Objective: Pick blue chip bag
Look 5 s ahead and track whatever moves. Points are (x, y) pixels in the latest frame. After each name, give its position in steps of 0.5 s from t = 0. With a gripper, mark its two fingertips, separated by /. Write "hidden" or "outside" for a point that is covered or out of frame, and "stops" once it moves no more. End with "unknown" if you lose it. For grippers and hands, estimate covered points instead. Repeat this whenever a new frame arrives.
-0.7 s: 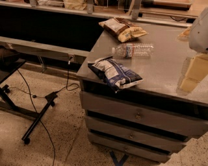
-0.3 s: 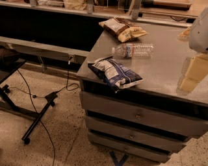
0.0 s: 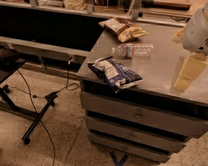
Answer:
blue chip bag: (115, 74) (115, 74) (115, 74) (115, 74) (115, 74) (115, 74) (115, 74) (113, 69) (113, 67) stops
robot gripper with yellow fingers: (176, 92)/(171, 40) (144, 92)/(140, 45) (125, 93)/(121, 50) (116, 94)/(112, 52) (117, 92)/(113, 55) (119, 90)/(116, 58) (120, 90)/(118, 60) (119, 86)/(119, 63) (119, 83)/(120, 67) (120, 79)/(121, 71) (121, 78)/(121, 73)

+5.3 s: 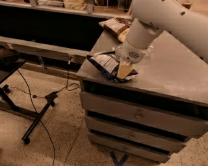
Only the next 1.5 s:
blue chip bag: (112, 66) (112, 66) (113, 57) (113, 48)
robot gripper with yellow fingers: (121, 78)/(121, 73) (121, 78)/(121, 73) (123, 68)/(123, 63) (125, 58)/(126, 54)

